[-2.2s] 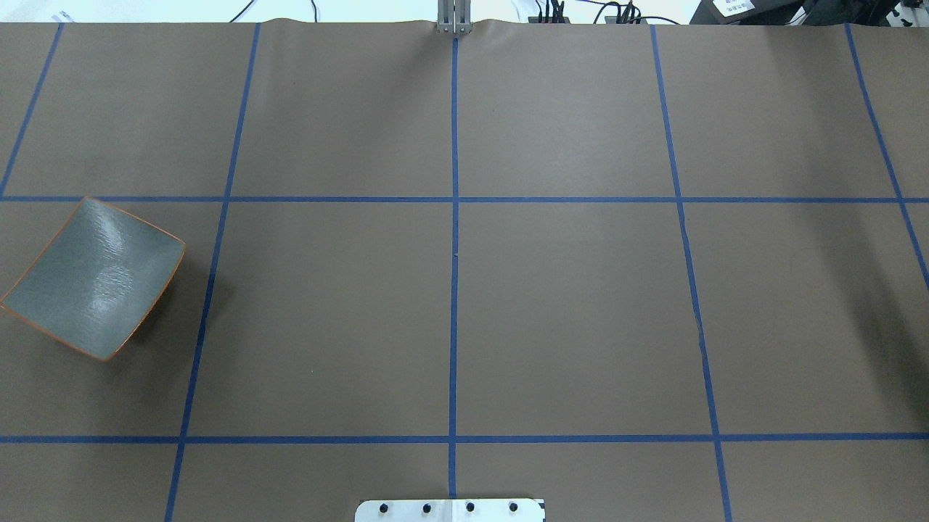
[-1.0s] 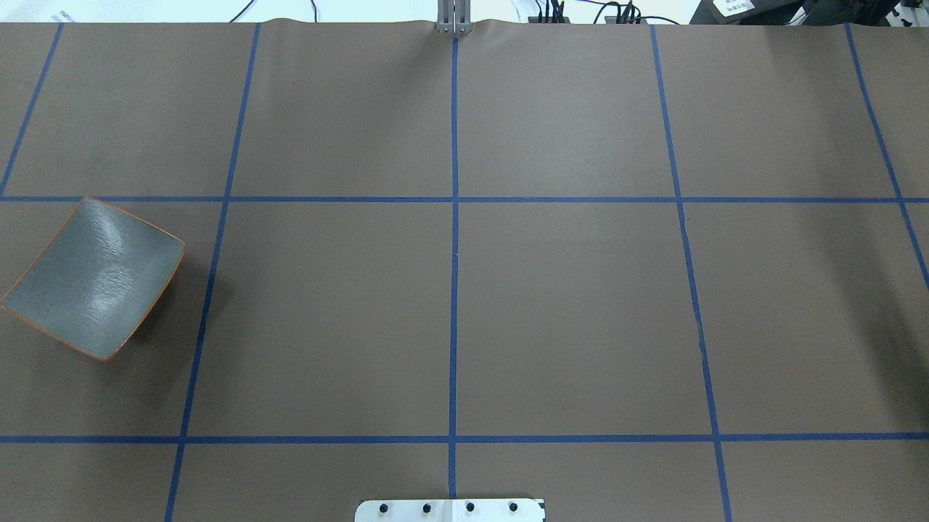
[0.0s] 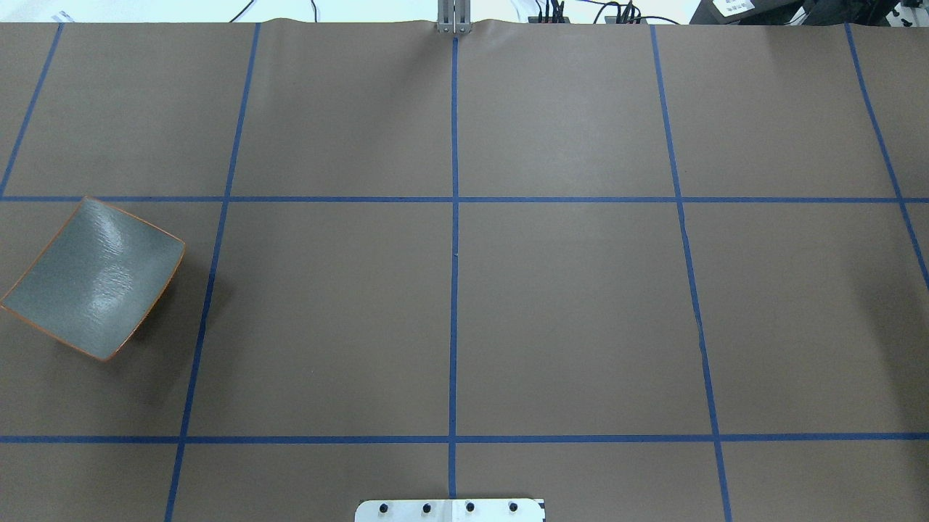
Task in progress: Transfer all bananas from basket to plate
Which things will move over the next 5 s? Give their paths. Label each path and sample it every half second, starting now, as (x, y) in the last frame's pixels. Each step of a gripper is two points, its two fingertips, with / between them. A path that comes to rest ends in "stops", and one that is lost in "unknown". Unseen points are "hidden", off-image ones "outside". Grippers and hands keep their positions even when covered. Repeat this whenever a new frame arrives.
bright yellow banana: hidden hidden hidden hidden hidden hidden hidden hidden hidden (806, 162) (651, 170)
robot's left gripper: outside outside outside outside outside outside outside outside outside outside/(10, 103) (168, 147)/(221, 115)
robot's right gripper: outside outside outside outside outside outside outside outside outside (786, 164)/(809, 167) (636, 179)/(658, 186)

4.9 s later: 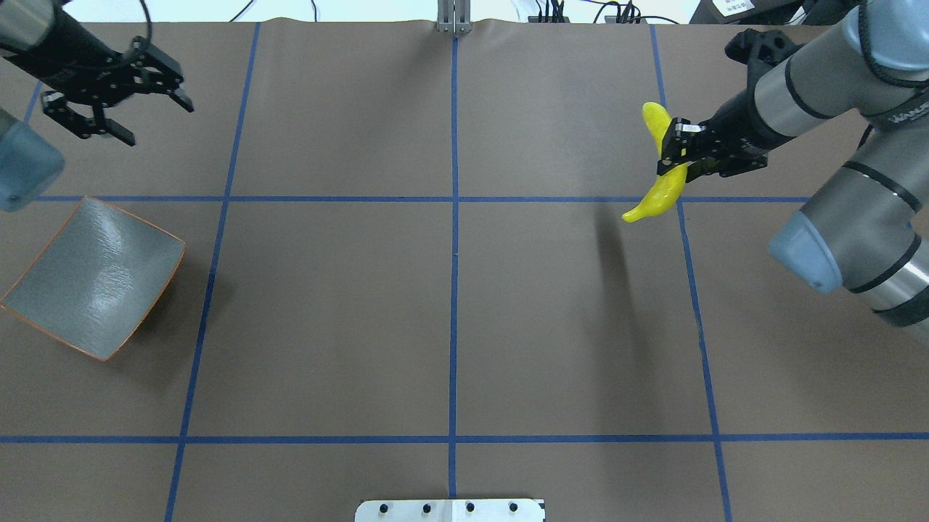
bright yellow banana: (663, 165) (585, 199) (555, 224) (540, 238) (529, 243) (520, 246) (517, 245) (517, 246) (472, 246) (419, 246) (212, 229)
robot's left gripper: (148, 144)/(202, 113) (285, 170)/(335, 129) (381, 200)/(432, 163) (425, 207)/(477, 171) (473, 219)/(526, 184) (491, 221)/(544, 185) (502, 225)/(547, 195) (516, 224)/(539, 209) (513, 226)/(534, 212) (423, 228)/(443, 216) (227, 213)/(246, 207)
robot's right gripper: (648, 175)/(671, 182) (575, 209)/(598, 217) (552, 232)/(576, 239) (532, 251)/(557, 258) (519, 250)/(544, 257) (515, 247)/(540, 253) (512, 245)/(537, 251) (512, 245)/(537, 250) (508, 236)/(564, 248) (574, 215)/(630, 232) (632, 187)/(687, 209)

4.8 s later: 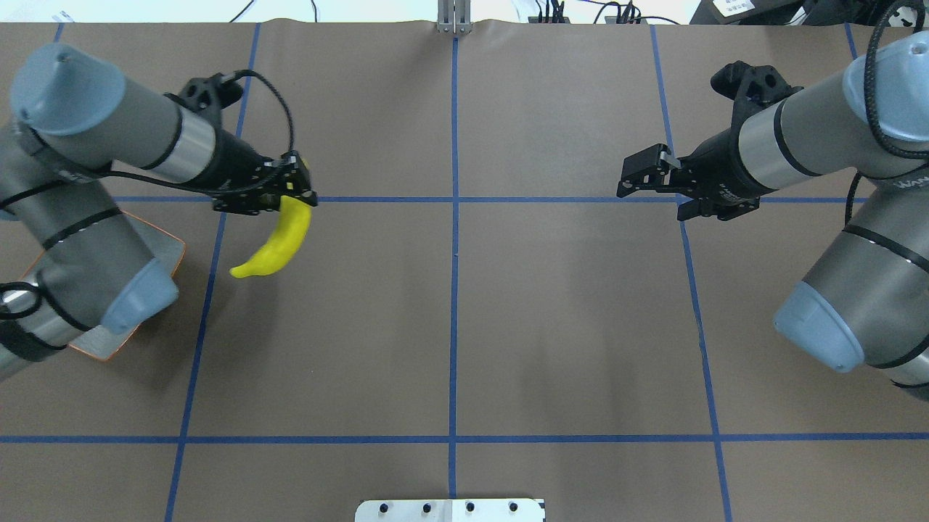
bright yellow banana: (283, 226) (122, 236) (58, 254) (82, 258) (105, 262) (109, 270) stops
robot's left gripper: (307, 210)/(327, 201) (132, 222)/(152, 219) (75, 241)/(98, 238) (96, 256)/(118, 254) (92, 259)/(124, 256) (95, 249)/(142, 245) (101, 241)/(151, 236) (102, 241)/(154, 235) (105, 237)/(159, 232) stops
robot's right gripper: (619, 194)/(673, 215) (640, 184)/(694, 206) (640, 184)/(694, 206) (641, 185)/(695, 207) (643, 186)/(697, 208) (667, 180)/(720, 202) (798, 182)/(855, 196) outside outside outside outside

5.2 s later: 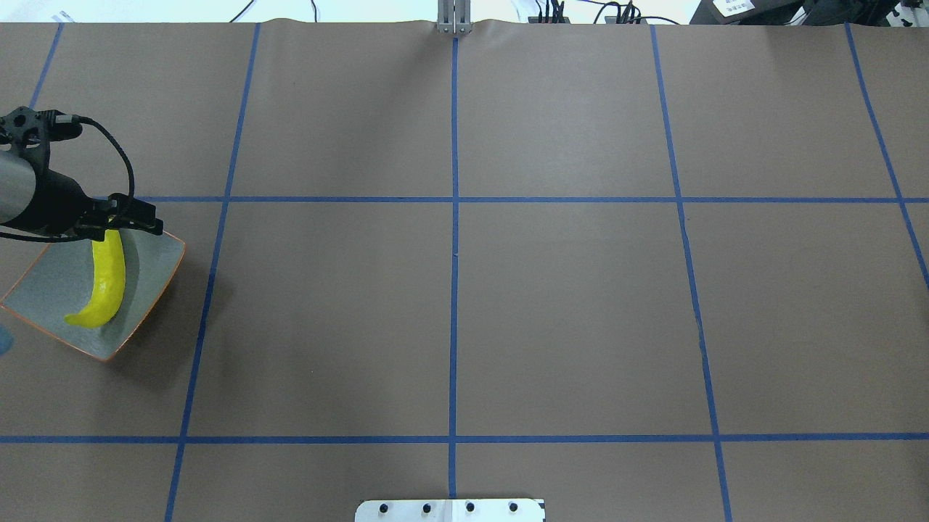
darker yellow banana: hidden hidden hidden hidden hidden (919, 139) (837, 141) (733, 144) (631, 147) (593, 165) (555, 183)
robot's left gripper: (107, 236)/(161, 230) (107, 235)/(161, 230) (109, 235)/(162, 229) (116, 232)/(169, 224) (119, 230)/(172, 222) (160, 206)/(211, 192) (242, 164)/(291, 138) (329, 152)/(374, 115) (411, 144)/(451, 96) (465, 157)/(505, 104) (484, 167)/(524, 115)
robot's right gripper: outside outside outside outside outside outside (871, 101)/(893, 115) (720, 114)/(741, 128) (629, 149)/(650, 163) (570, 185)/(592, 195) (539, 204)/(562, 213)

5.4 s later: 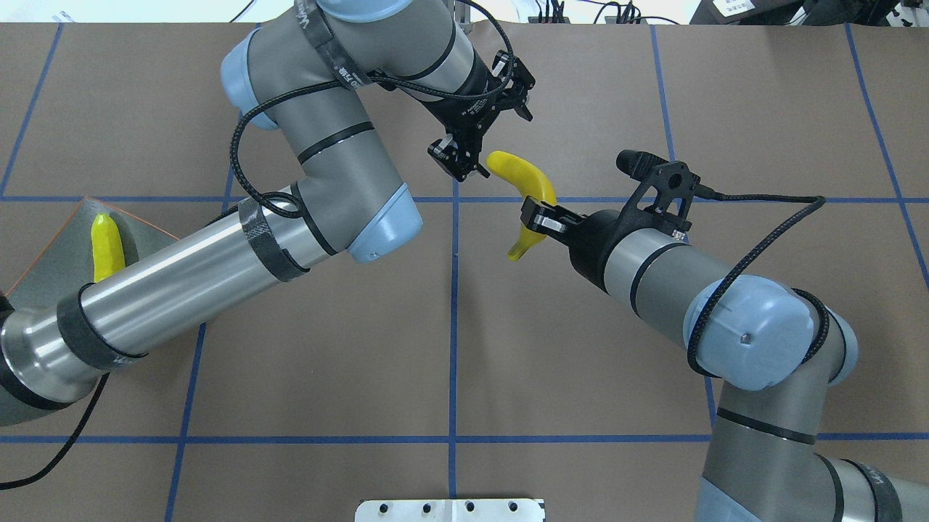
darker yellow banana: (528, 196) (522, 190) (518, 187) (518, 187) (514, 192) (508, 197) (458, 196) (301, 211) (175, 242) (105, 264) (97, 273)
robot's left gripper: (485, 170)/(524, 120) (490, 180)/(527, 131) (492, 185)/(528, 139) (502, 181)/(523, 154) (505, 188)/(522, 167) (499, 187)/(517, 167) (433, 187)/(452, 168) (314, 193)/(333, 177) (187, 224)/(211, 217) (112, 242)/(140, 238) (102, 254)/(130, 250)
robot's right gripper: (527, 204)/(551, 212) (518, 198)/(542, 206) (515, 194)/(539, 203) (514, 193)/(538, 202) (499, 185)/(544, 202) (502, 183)/(557, 204) (544, 174)/(598, 196) (620, 146)/(673, 168) (671, 122)/(725, 140) (695, 114)/(750, 132) (723, 115)/(779, 130)

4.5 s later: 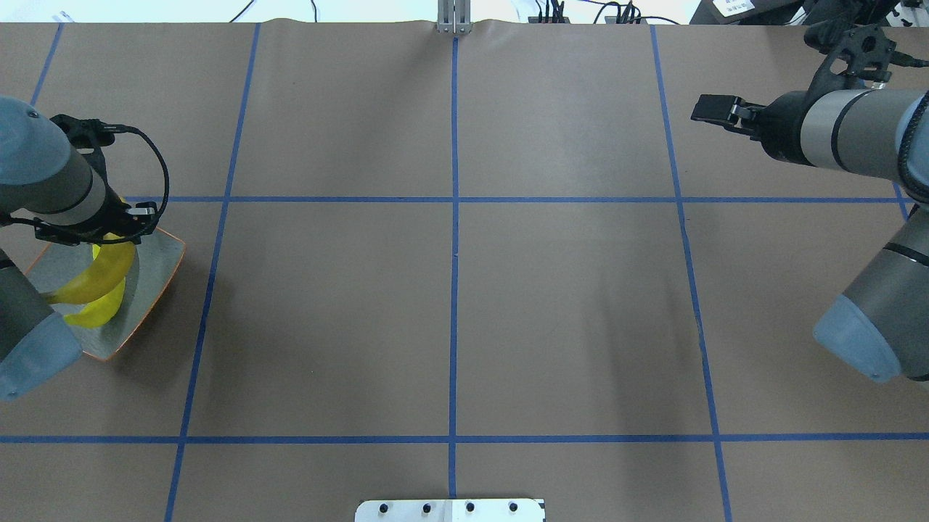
bright yellow banana: (105, 276) (105, 276) (96, 276) (86, 273) stops
robot's left gripper: (111, 243)/(138, 239) (102, 254)/(130, 251) (114, 250)/(142, 247) (97, 240)/(162, 239) (129, 228)/(193, 228) (156, 230)/(218, 229) (165, 228)/(228, 226) stops
robot's right gripper: (697, 114)/(752, 132) (724, 115)/(779, 130) (725, 113)/(780, 128) (730, 109)/(785, 125) (811, 129)/(867, 144) outside outside outside outside outside outside

